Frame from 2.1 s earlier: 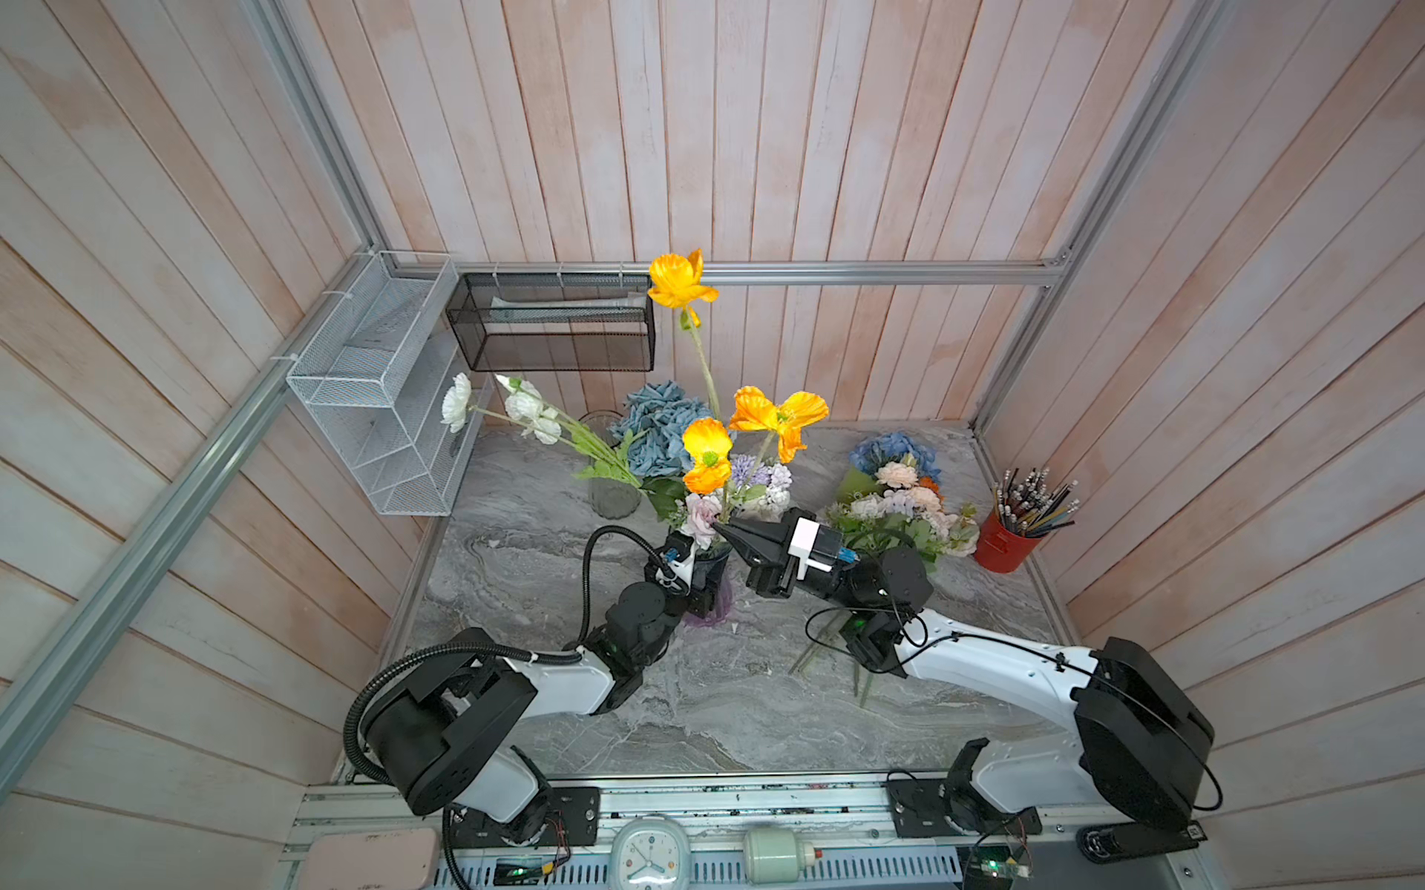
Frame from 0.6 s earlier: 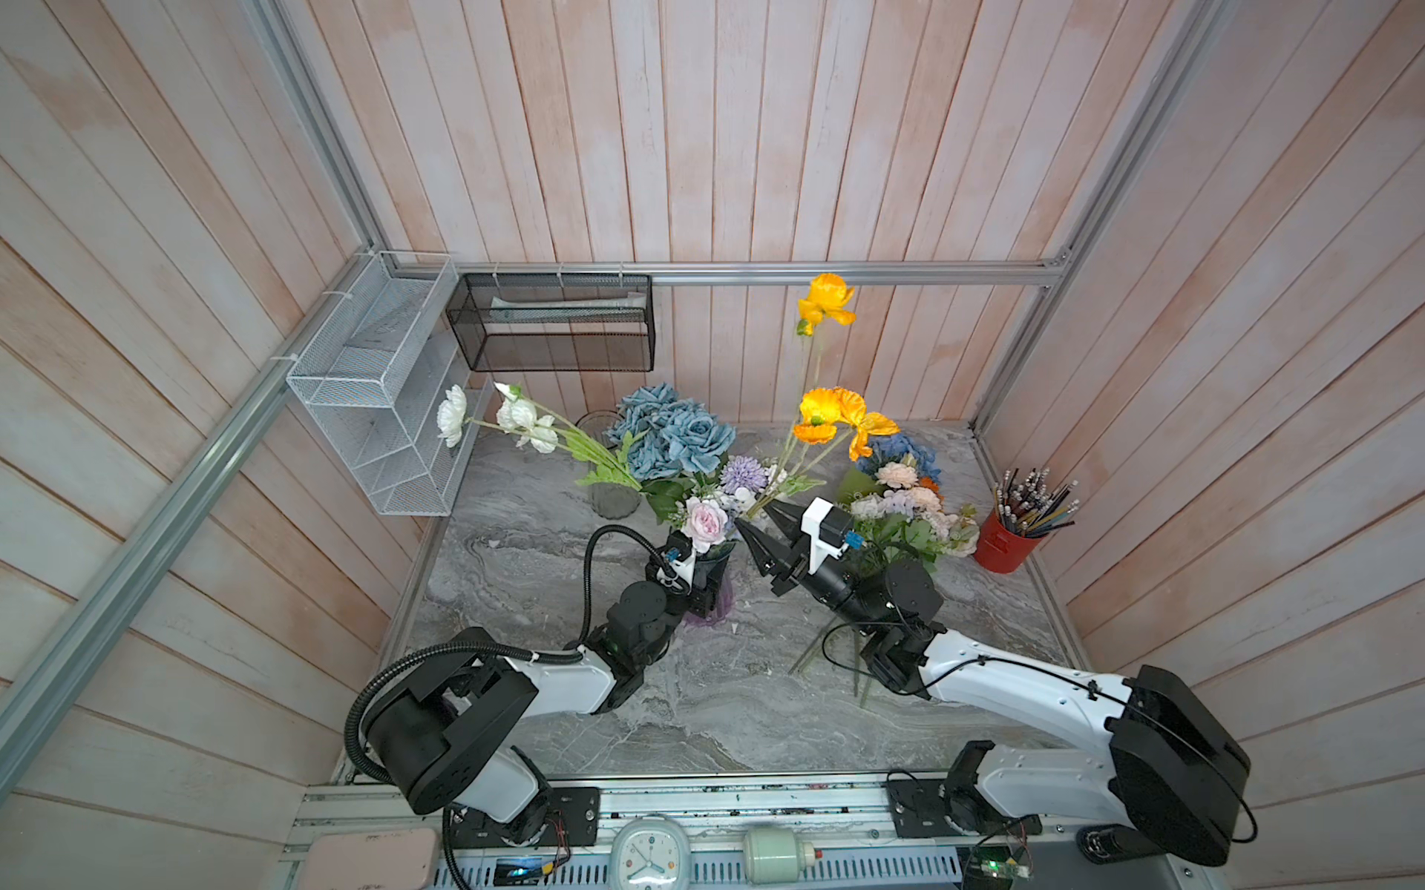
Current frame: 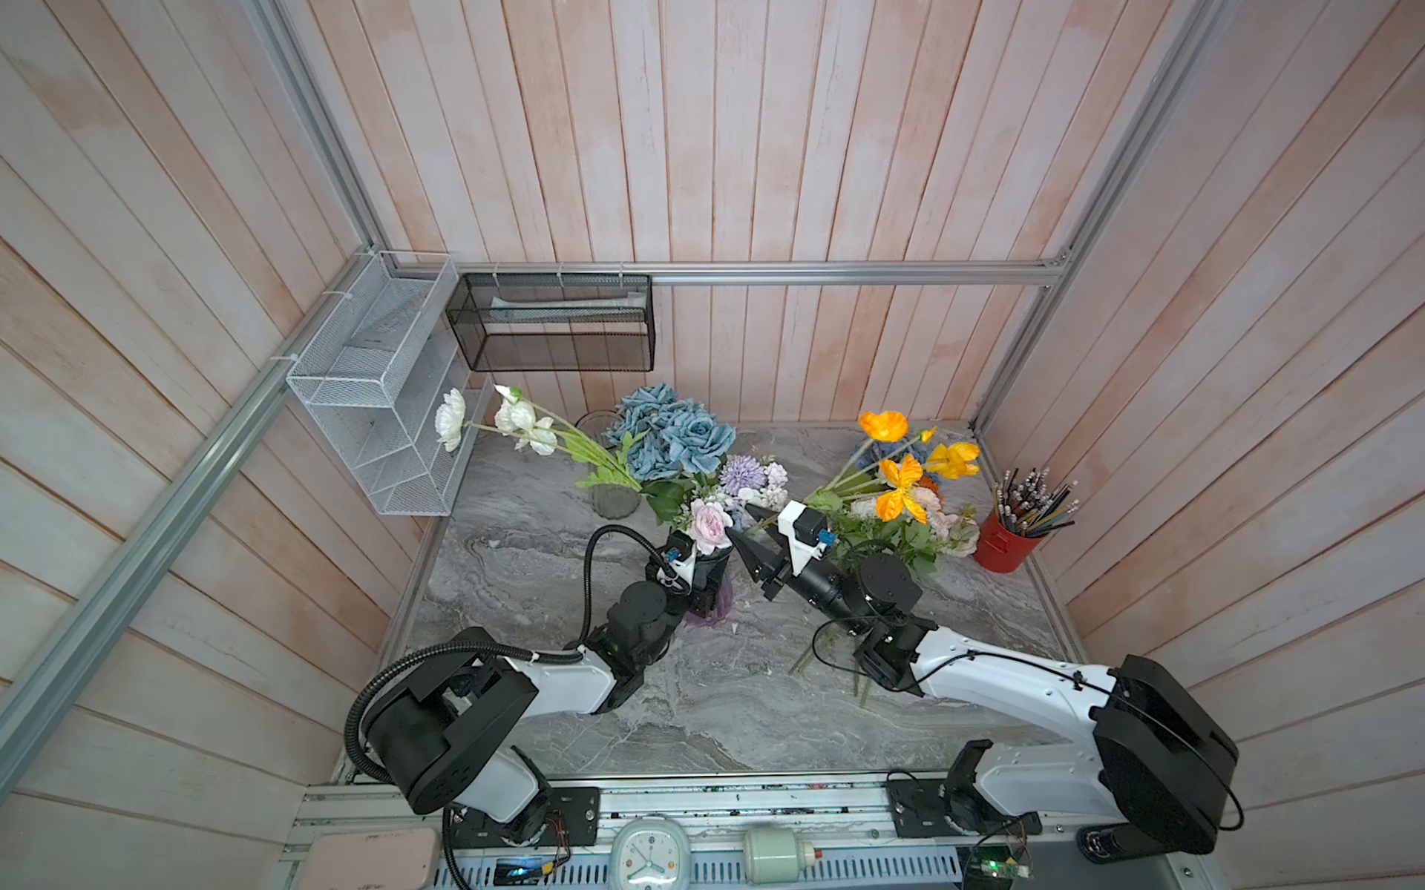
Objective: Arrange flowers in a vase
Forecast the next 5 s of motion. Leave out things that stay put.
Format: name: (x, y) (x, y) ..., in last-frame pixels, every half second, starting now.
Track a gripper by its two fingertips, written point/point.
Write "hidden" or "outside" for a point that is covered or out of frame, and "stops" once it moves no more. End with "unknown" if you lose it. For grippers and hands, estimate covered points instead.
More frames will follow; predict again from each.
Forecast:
orange poppy stem: (873, 472) (868, 472) (837, 473) (813, 477) (817, 493) (808, 506) (802, 520) (809, 526) (807, 550) stops
white flower stem: (552, 441) (552, 441) (550, 445) (548, 449) (548, 448) (548, 450) (544, 468) (543, 472) (521, 512) (520, 515) (537, 486)
dusty blue rose bunch: (670, 447) (670, 447) (669, 448) (668, 449) (669, 449) (670, 451) (667, 455) (666, 456) (648, 478) (648, 483) (662, 472)
pink and lilac bouquet: (735, 503) (735, 503) (734, 504) (733, 505) (736, 505) (737, 505) (737, 505) (739, 505) (727, 524) stops
robot's left gripper: (691, 539)/(727, 555) (693, 538)/(727, 554) (693, 538)/(727, 554) (693, 538)/(728, 554) (693, 538)/(728, 554) (692, 538)/(727, 554) (693, 538)/(728, 555) (694, 539)/(729, 555) (686, 563)/(737, 590) (658, 588)/(709, 612) (675, 567)/(726, 597)
robot's right gripper: (727, 528)/(744, 508) (747, 513)/(770, 489) (739, 496)/(739, 495) (715, 520)/(722, 511) (747, 514)/(770, 490) (743, 509)/(744, 508) (733, 535)/(753, 512) (761, 591)/(787, 561) (742, 613)/(772, 582) (714, 600)/(746, 563) (715, 592)/(749, 556)

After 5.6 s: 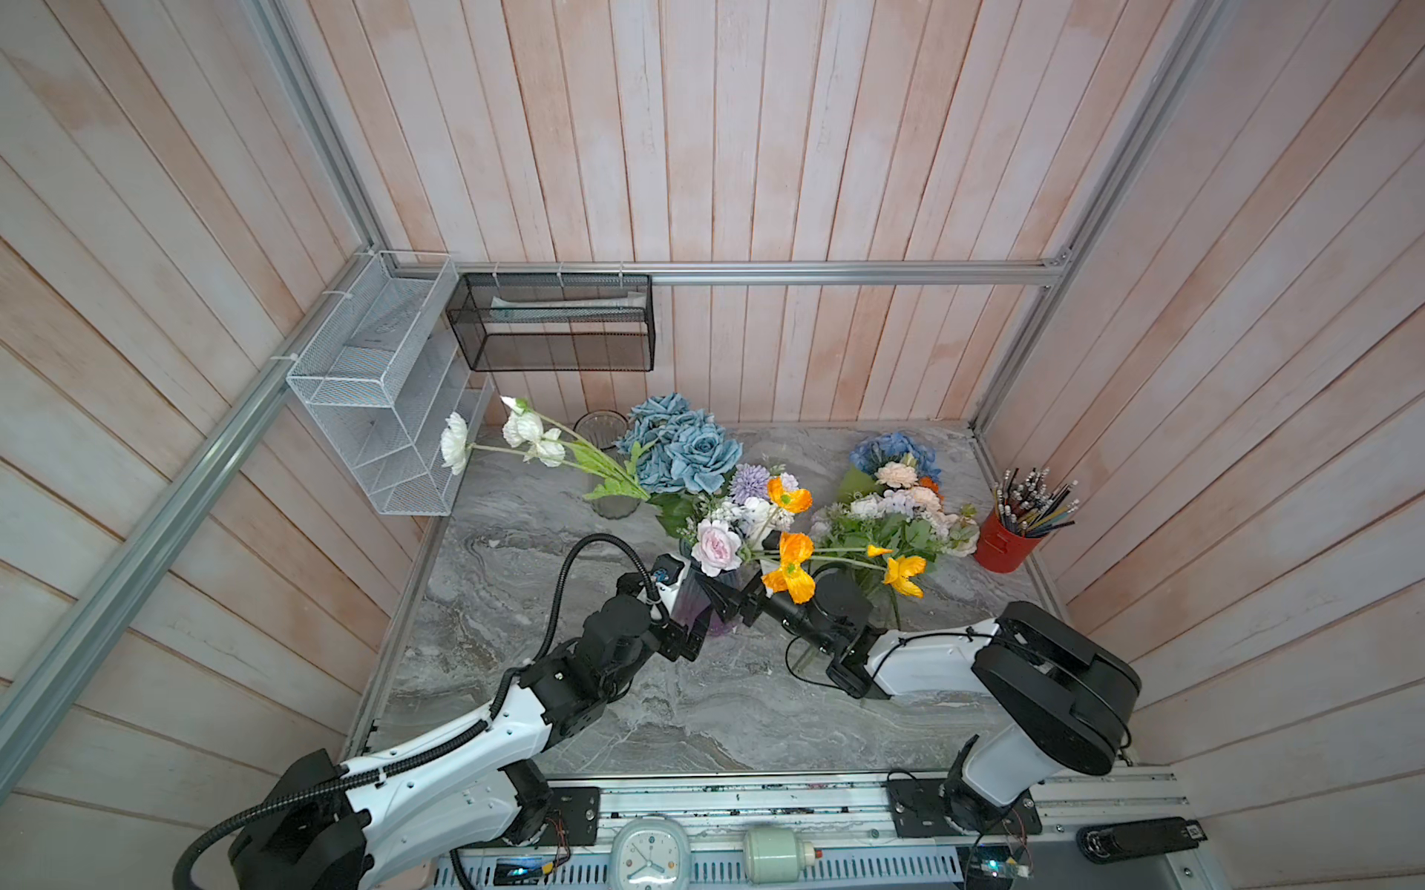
orange poppy stem: (815, 556) (809, 557) (803, 558) (802, 519) (794, 458) (782, 425) (778, 416) stops
purple glass vase: (710, 599) (710, 597) (710, 594) (724, 567) (741, 502) (742, 464) stops
white flower stem: (557, 452) (556, 454) (555, 456) (581, 421) (620, 358) (628, 327) (632, 315) stops
dusty blue rose bunch: (679, 458) (679, 457) (679, 456) (695, 428) (719, 369) (724, 336) (730, 330) stops
pink and lilac bouquet: (739, 521) (736, 519) (733, 517) (745, 482) (761, 424) (762, 397) stops
robot's left gripper: (662, 574)/(713, 605) (642, 577)/(695, 601) (632, 568)/(686, 586) (616, 564)/(672, 575) (584, 561)/(639, 559) (580, 562)/(636, 560) (582, 563)/(637, 561) (575, 537)/(630, 534) (574, 478)/(626, 474) (587, 448)/(637, 447) (584, 433)/(631, 432)
robot's right gripper: (696, 576)/(731, 538) (683, 578)/(716, 541) (686, 566)/(711, 539) (699, 543)/(725, 520) (719, 466)/(746, 449) (721, 428)/(749, 413) (718, 423)/(757, 401) (733, 446)/(772, 425) (733, 486)/(773, 464) (785, 485)/(826, 480) (827, 480)/(864, 486)

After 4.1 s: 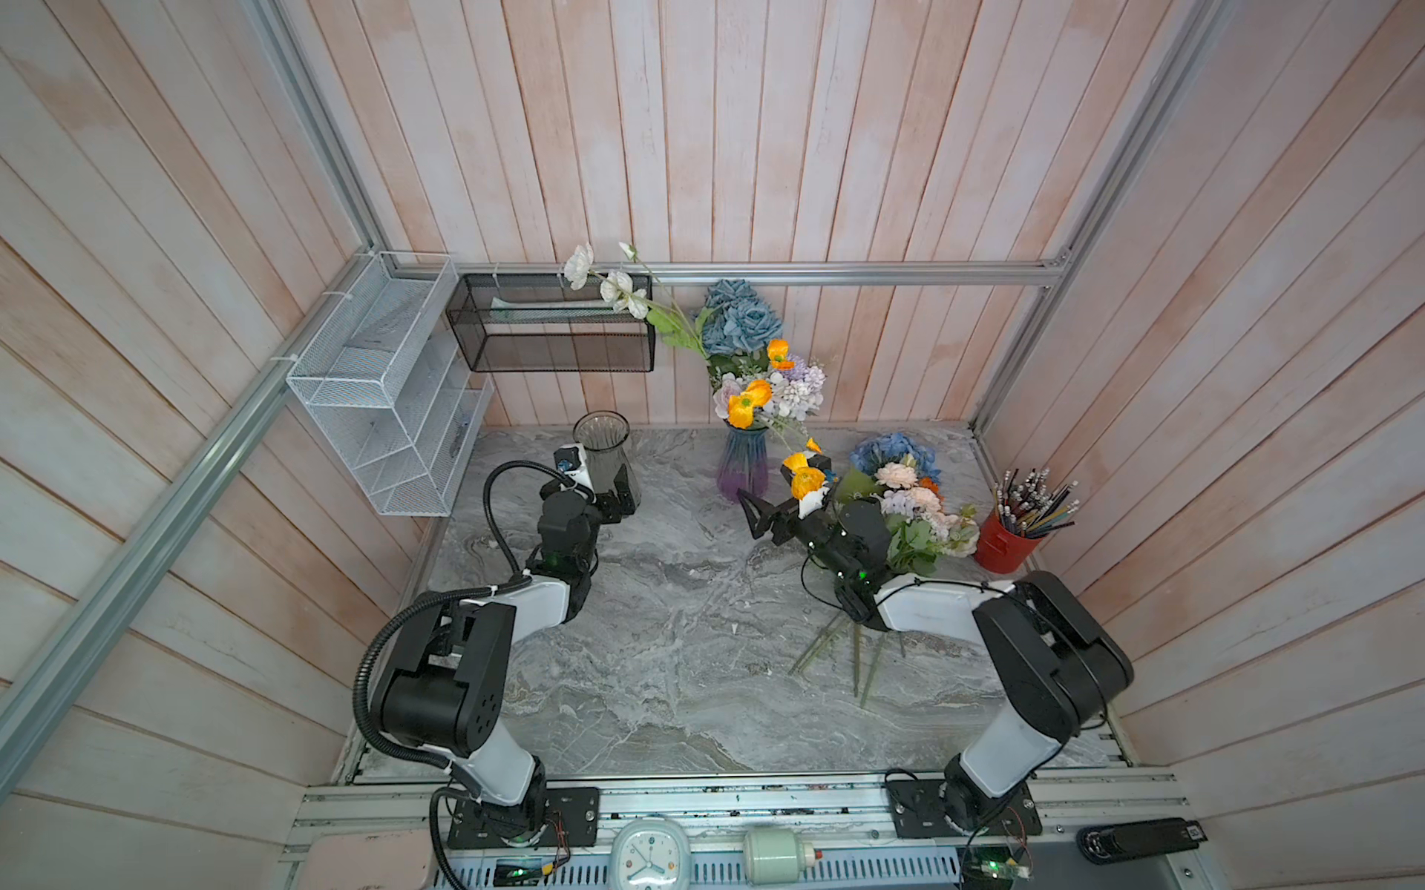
clear ribbed glass vase: (608, 465) (608, 465) (608, 459) (608, 454) (608, 453) (626, 484) (675, 542) (704, 572) (714, 581) stops
robot's left gripper: (573, 471)/(625, 467) (587, 447)/(637, 446) (583, 432)/(630, 432) (589, 427)/(622, 428) (590, 427)/(623, 427) (603, 450)/(638, 452) (663, 511)/(699, 518) (698, 548)/(735, 559) (696, 552)/(739, 562) (693, 564)/(749, 579) (684, 573)/(740, 592)
robot's right gripper: (739, 490)/(779, 469) (799, 483)/(839, 482) (829, 479)/(866, 485) (844, 476)/(883, 481) (842, 478)/(882, 484) (844, 482)/(884, 488) (883, 493)/(926, 508) (906, 534)/(938, 549) (890, 552)/(913, 564) (880, 562)/(904, 571) (884, 564)/(886, 564)

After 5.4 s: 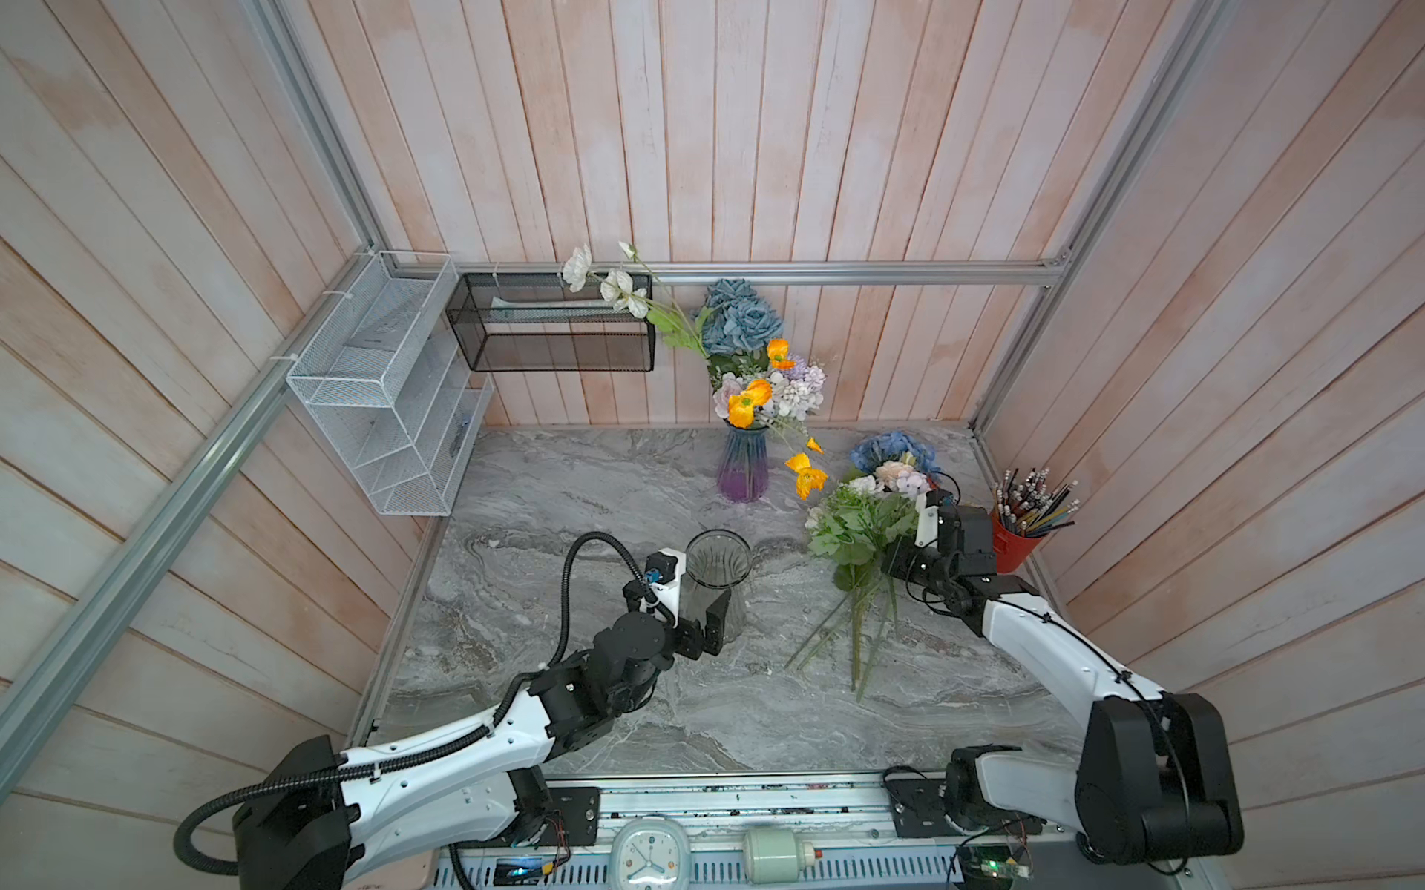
leafy lilac flower sprig: (855, 536) (819, 532) stops
peach peony stem: (897, 530) (897, 530) (897, 530) (897, 530) (897, 530) (899, 525) (906, 504) (922, 463) (964, 368) (887, 231) (741, 255)
robot's left gripper: (671, 572)/(728, 592) (633, 552)/(691, 563) (614, 543)/(673, 549) (576, 521)/(631, 516) (578, 525)/(627, 517) (581, 529)/(628, 519) (582, 528)/(628, 518) (585, 531)/(630, 521) (596, 532)/(641, 525) stops
robot's right gripper: (887, 548)/(887, 548) (831, 542)/(832, 542) (826, 534)/(841, 539) (900, 540)/(920, 551) (877, 590)/(890, 599) (887, 584)/(888, 585) (900, 550)/(900, 550) (891, 563)/(892, 564) (938, 449)/(938, 449) (876, 345)/(877, 345) (731, 378)/(731, 377)

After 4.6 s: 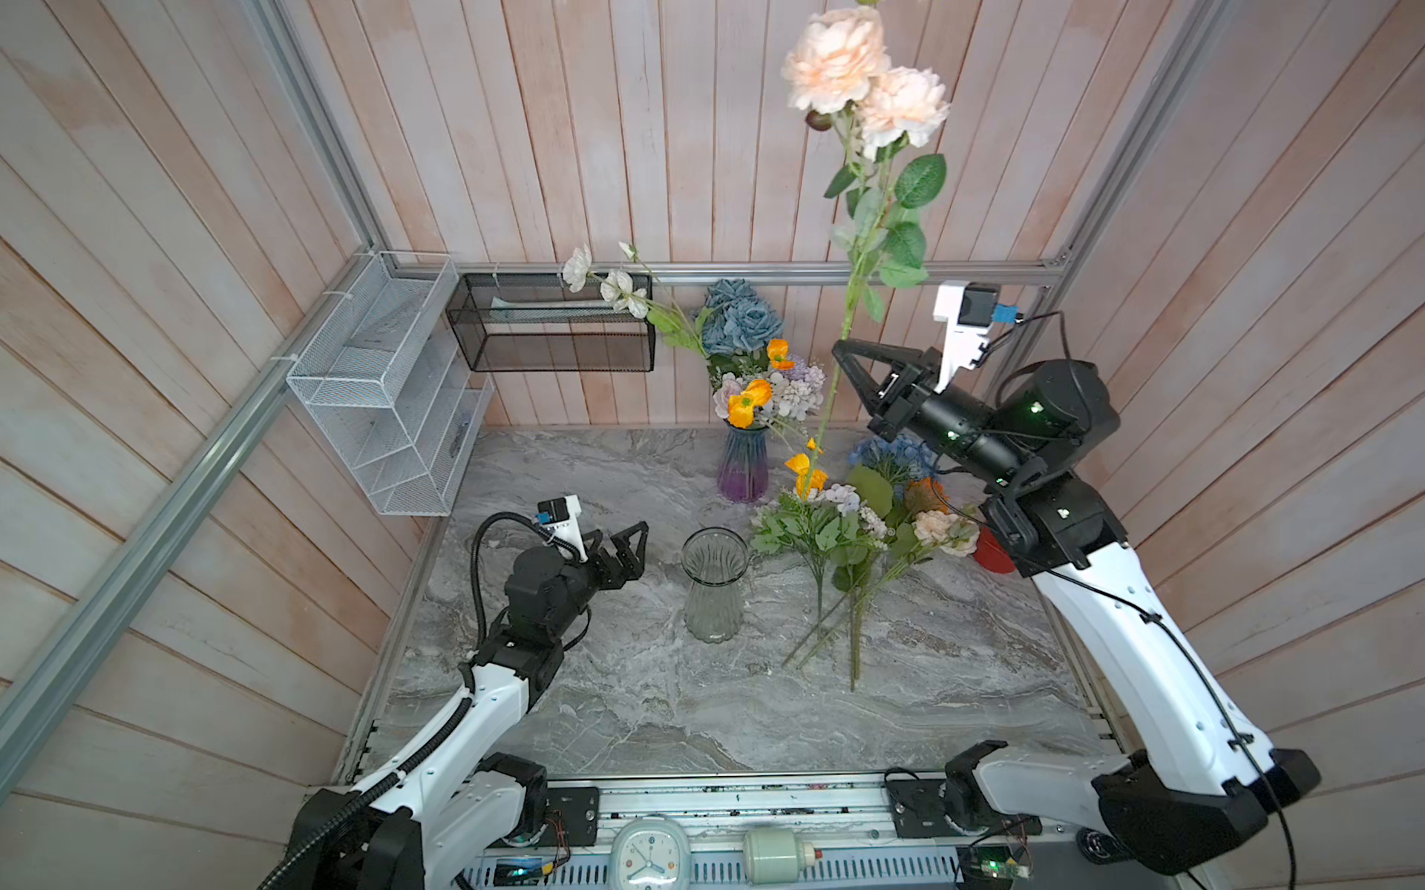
peach peony stem: (864, 205) (710, 267) (673, 399) (668, 449) (671, 476) stops
robot's left gripper: (601, 532)/(646, 526) (597, 542)/(641, 537) (599, 546)/(642, 540) (618, 550)/(657, 553) (638, 552)/(676, 562) (640, 551)/(678, 563) (640, 550)/(680, 562) (640, 542)/(682, 554) (631, 546)/(674, 556) stops
robot's right gripper: (836, 345)/(837, 344) (720, 391)/(720, 390) (692, 507)/(693, 506) (700, 533)/(700, 532) (699, 541)/(708, 531) (724, 535)/(736, 524) (814, 542)/(834, 540) (894, 570)/(910, 580) (878, 571)/(892, 584) (872, 571)/(884, 585) (877, 572)/(878, 573)

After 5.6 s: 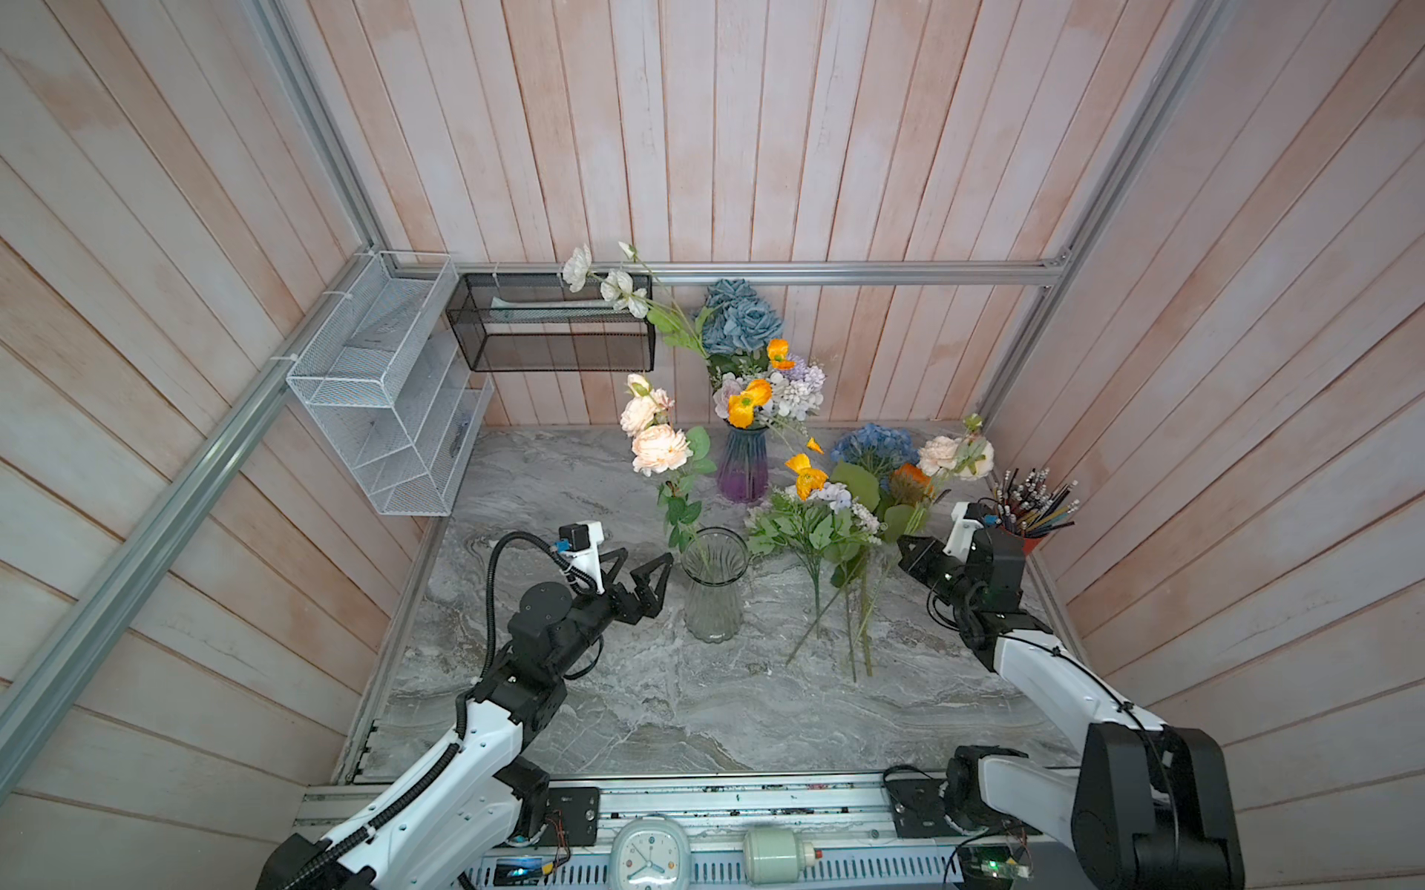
pale pink rose stem: (935, 492) (951, 400) (957, 289) (821, 291) (723, 386) (690, 462) (672, 494) stops
robot's left gripper: (627, 551)/(670, 557) (619, 546)/(664, 550) (608, 547)/(652, 544) (602, 554)/(645, 548) (600, 562)/(643, 554) (602, 565)/(645, 556) (607, 562)/(649, 555) (616, 558)/(657, 560) (637, 548)/(677, 561) stops
robot's right gripper: (902, 539)/(902, 539) (927, 464)/(928, 465) (898, 393)/(899, 393) (779, 392)/(779, 391) (710, 478)/(711, 477) (690, 544)/(691, 543) (689, 553)/(701, 537) (751, 542)/(768, 527) (891, 558)/(906, 563) (890, 556)/(899, 562) (876, 554)/(882, 560)

